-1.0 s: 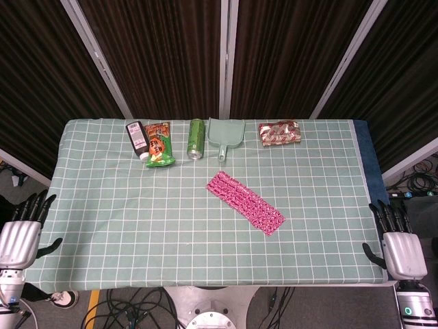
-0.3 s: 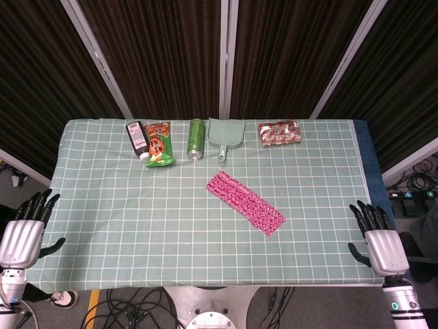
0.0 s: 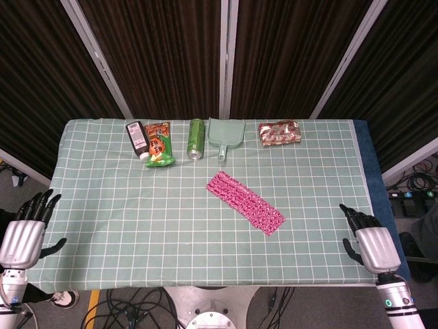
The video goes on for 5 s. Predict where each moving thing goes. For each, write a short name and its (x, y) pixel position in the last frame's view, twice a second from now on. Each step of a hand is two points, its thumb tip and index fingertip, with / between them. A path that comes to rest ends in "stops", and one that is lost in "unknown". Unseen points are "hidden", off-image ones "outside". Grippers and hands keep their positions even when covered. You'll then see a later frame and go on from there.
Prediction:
pink patterned playing card: (273, 223) (273, 223) (273, 223) (273, 223) (278, 222) (289, 221) (306, 222) (317, 223) hidden (318, 223) (318, 223)
left robot hand: (65, 239)/(60, 195) (63, 241)/(58, 196) (59, 240)/(51, 195) (56, 240)/(48, 195) (56, 240)/(48, 195) (57, 241)/(50, 196) (59, 240)/(53, 196) (61, 239)/(55, 195) (60, 239)/(53, 195) (56, 239)/(48, 193) (51, 239)/(42, 194)
right robot hand: (344, 239)/(341, 204) (320, 238)/(307, 212) (296, 236)/(283, 213) (283, 239)/(272, 219) (283, 240)/(273, 220) (296, 240)/(286, 220) (312, 241)/(304, 220) (322, 239)/(313, 217) (306, 230)/(294, 210) (285, 228)/(275, 208) (280, 228)/(271, 210)

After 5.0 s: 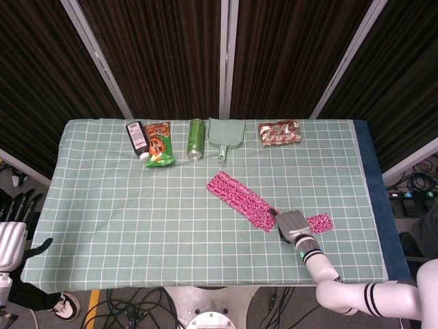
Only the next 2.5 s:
pink patterned playing card: (269, 219) (267, 225) (262, 236) (256, 244) (253, 249) (253, 250)
right robot hand: (280, 228)/(271, 210) (278, 235)/(268, 217) (274, 245)/(263, 227) (268, 253)/(257, 235) (264, 258)/(252, 241) (269, 248)/(257, 230)

